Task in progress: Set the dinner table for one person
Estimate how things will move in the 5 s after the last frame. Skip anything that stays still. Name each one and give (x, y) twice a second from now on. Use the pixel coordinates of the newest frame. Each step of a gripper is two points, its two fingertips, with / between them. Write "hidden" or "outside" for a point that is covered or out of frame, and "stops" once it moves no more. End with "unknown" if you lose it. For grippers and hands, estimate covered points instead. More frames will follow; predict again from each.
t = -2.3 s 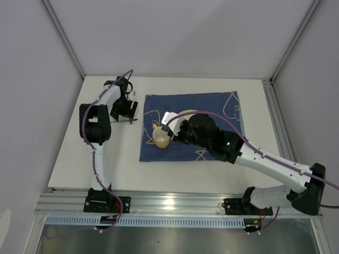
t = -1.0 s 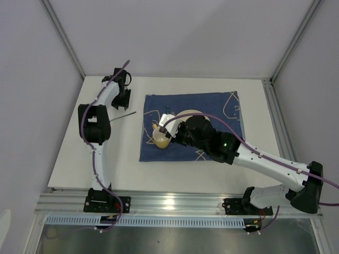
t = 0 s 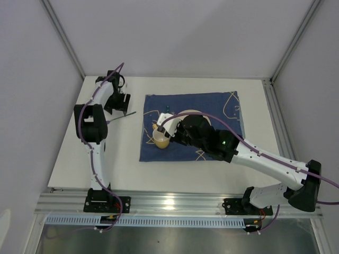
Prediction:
robot's left gripper: (113, 114)/(125, 116) (115, 119)/(126, 120) (122, 119)/(122, 119) (112, 108)/(113, 108) (96, 124)/(99, 122) (99, 125)/(103, 123) (97, 128)/(100, 125) (98, 123)/(100, 121) stops
robot's right gripper: (172, 131)/(174, 127) (172, 130)/(173, 126) (171, 131)/(172, 127) (174, 137)/(176, 133) (182, 135)/(184, 131) (182, 137)/(185, 133) (181, 138)/(183, 134) (180, 138)/(182, 134) (180, 136)/(182, 132) (179, 135)/(181, 131) (179, 134)/(181, 130)

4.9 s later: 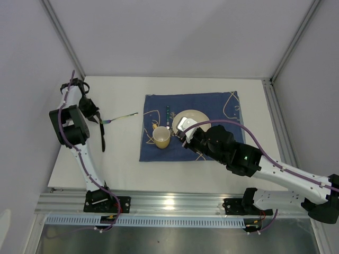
robot's left gripper: (99, 123)/(101, 121) (98, 122)/(101, 120) (101, 122)/(101, 122) (102, 130)/(102, 130) (92, 127)/(98, 122) (91, 140)/(98, 125) (93, 137)/(95, 123) (100, 130)/(100, 119) (100, 122)/(100, 113) (100, 119)/(101, 115) (101, 115)/(101, 115)
robot's right gripper: (179, 134)/(181, 131) (179, 134)/(181, 131) (179, 131)/(181, 129) (179, 132)/(181, 130) (180, 134)/(182, 131) (177, 135)/(181, 129) (177, 135)/(181, 130) (178, 134)/(182, 129) (179, 132)/(184, 127) (178, 131)/(182, 126) (176, 128)/(181, 123)

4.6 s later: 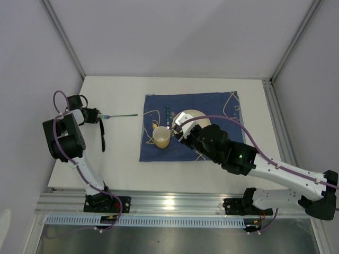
iridescent metal fork: (118, 116) (119, 114) (120, 112) (120, 105) stops
robot's left gripper: (100, 118)/(101, 114) (101, 114)/(101, 114) (102, 113)/(102, 113) (102, 100)/(102, 100) (107, 95)/(107, 95) (105, 109)/(106, 105) (102, 117)/(103, 114) (102, 116)/(104, 113) (104, 117)/(106, 113) (103, 114)/(105, 111) (105, 112)/(106, 110)
robot's right gripper: (178, 131)/(182, 125) (176, 127)/(180, 122) (176, 128)/(180, 123) (174, 130)/(178, 125) (171, 132)/(176, 127) stops

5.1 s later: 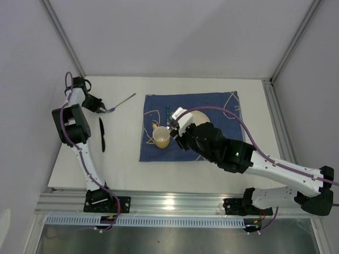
iridescent metal fork: (120, 104) (121, 103) (125, 104) (128, 103) (127, 96) (128, 88) (139, 87) (156, 92) (161, 95) (163, 96) (164, 97)
robot's left gripper: (105, 112)/(106, 111) (106, 111)/(106, 111) (110, 111)/(110, 111) (110, 105)/(110, 105) (109, 94)/(109, 94) (109, 89)/(109, 89) (118, 89)/(118, 89) (135, 92)/(135, 92) (141, 94)/(141, 94) (143, 94)/(143, 94) (143, 96)/(143, 96)
robot's right gripper: (171, 133)/(176, 127) (171, 133)/(176, 127) (170, 134)/(175, 128) (168, 135)/(173, 129) (168, 137)/(173, 131) (167, 138)/(173, 131) (176, 122)/(185, 115) (176, 110)/(185, 106) (164, 99)/(177, 93) (162, 101)/(175, 94) (165, 109)/(174, 96)

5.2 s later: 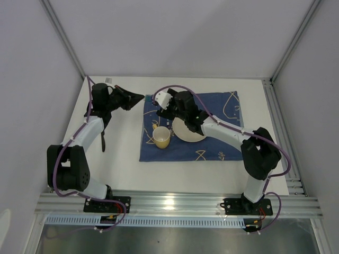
iridescent metal fork: (165, 97) (166, 98) (166, 100) (186, 108) (206, 117) (211, 115) (215, 112) stops
robot's left gripper: (144, 96)/(144, 96) (145, 96)/(145, 96) (146, 98)/(146, 97) (146, 101)/(147, 97) (148, 103)/(148, 100) (148, 112)/(149, 109) (148, 113)/(149, 110) (148, 113)/(149, 110) (149, 110)/(149, 107) (150, 111)/(151, 108) (151, 113)/(152, 110)
robot's right gripper: (166, 109)/(172, 96) (172, 101)/(172, 100) (176, 101)/(176, 101) (198, 98)/(198, 98) (213, 114)/(213, 114) (219, 114)/(219, 114) (220, 110)/(220, 108) (223, 104)/(226, 100) (224, 60)/(225, 60) (211, 89)/(219, 89) (215, 109)/(218, 111)

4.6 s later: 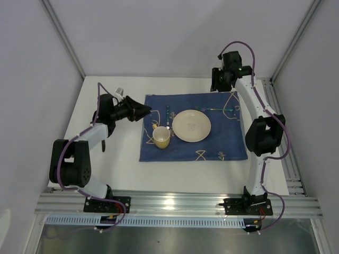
iridescent metal fork: (214, 110) (214, 110) (214, 110) (214, 110) (214, 110) (214, 110) (214, 108) (215, 105) (217, 104) (222, 108) (224, 115)
robot's left gripper: (151, 111)/(151, 108) (152, 114)/(152, 111) (151, 129)/(152, 126) (145, 136)/(146, 134) (143, 140)/(145, 137) (142, 137)/(144, 135) (142, 136)/(144, 134) (142, 135)/(144, 133) (143, 134)/(145, 132) (144, 130)/(146, 128) (145, 128)/(147, 127)
robot's right gripper: (212, 91)/(219, 91) (214, 111)/(217, 113) (213, 101)/(214, 106) (215, 110)/(215, 116) (215, 109)/(215, 113) (215, 107)/(214, 111) (214, 109)/(214, 109) (215, 106)/(215, 106) (220, 101)/(220, 101) (223, 106)/(223, 106) (227, 117)/(227, 117)

